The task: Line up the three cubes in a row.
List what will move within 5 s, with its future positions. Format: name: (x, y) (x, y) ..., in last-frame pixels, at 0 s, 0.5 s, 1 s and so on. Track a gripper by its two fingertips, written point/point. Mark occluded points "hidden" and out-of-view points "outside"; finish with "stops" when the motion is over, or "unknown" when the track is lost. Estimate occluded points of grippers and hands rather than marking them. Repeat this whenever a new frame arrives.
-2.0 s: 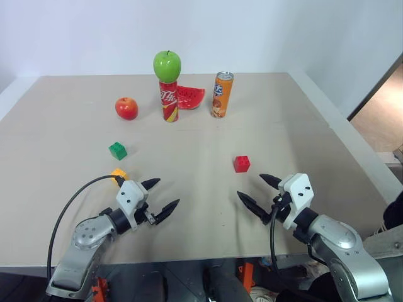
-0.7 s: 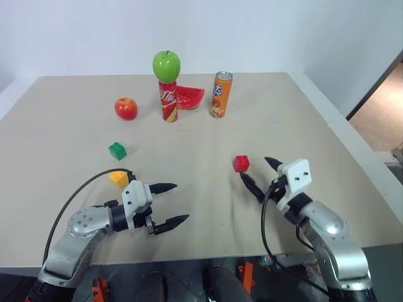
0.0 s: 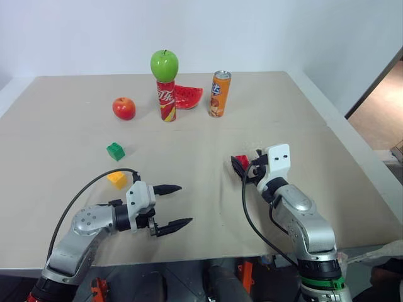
red cube: (241, 164) (241, 164) (241, 161) (226, 165) (200, 179) (199, 184) (197, 186) (197, 191) stops
left gripper: (183, 187)/(193, 218) (182, 189)/(192, 220) (179, 188)/(190, 218) (167, 185)/(183, 210) (150, 186)/(172, 207) (148, 190)/(168, 211) (148, 189)/(168, 211) (149, 191)/(170, 212) (140, 182)/(162, 203) (91, 128)/(118, 142) (99, 129)/(120, 144)
right gripper: (256, 150)/(231, 156) (251, 158)/(225, 162) (246, 156)/(229, 160) (224, 160)/(214, 169) (191, 175)/(190, 189) (190, 181)/(190, 194) (188, 182)/(190, 196) (187, 181)/(190, 203) (190, 157)/(191, 187) (196, 139)/(190, 172) (192, 133)/(180, 163)

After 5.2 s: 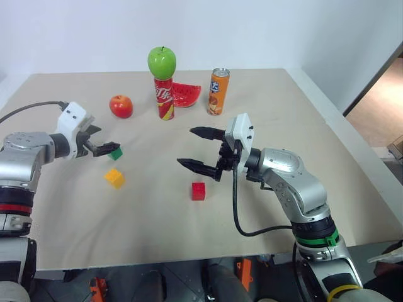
green cube: (115, 151) (115, 151) (114, 150) (117, 142) (133, 144) (160, 173) (167, 189) (163, 194) stops
left gripper: (102, 129)/(120, 145) (108, 141)/(124, 155) (110, 145)/(123, 156) (115, 138)/(125, 147) (132, 139)/(141, 151) (161, 167)/(167, 181) (169, 183)/(173, 197) (166, 188)/(169, 203) (167, 188)/(170, 206) (163, 178)/(165, 203) (138, 155)/(150, 176)
right gripper: (190, 130)/(176, 159) (193, 129)/(179, 158) (194, 129)/(180, 158) (195, 130)/(182, 159) (199, 135)/(185, 165) (204, 145)/(191, 173) (208, 152)/(196, 180) (210, 154)/(198, 183) stops

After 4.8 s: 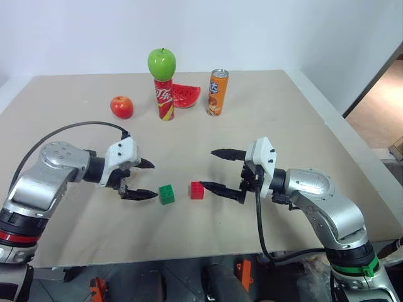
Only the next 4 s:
yellow cube: hidden (115, 178) (115, 178) (115, 178) (119, 181) (128, 189) (137, 200) (135, 202) (134, 203)
left gripper: (155, 167)/(159, 194) (112, 137)/(136, 149) (105, 157)/(130, 168) (110, 170)/(133, 180) (116, 177)/(134, 183) (129, 185)/(140, 194) (146, 196)/(148, 209) (144, 197)/(145, 210) (145, 188)/(146, 212)
right gripper: (211, 152)/(199, 182) (209, 154)/(200, 184) (208, 154)/(199, 184) (209, 155)/(200, 185) (209, 155)/(201, 185) (208, 156)/(201, 187) stops

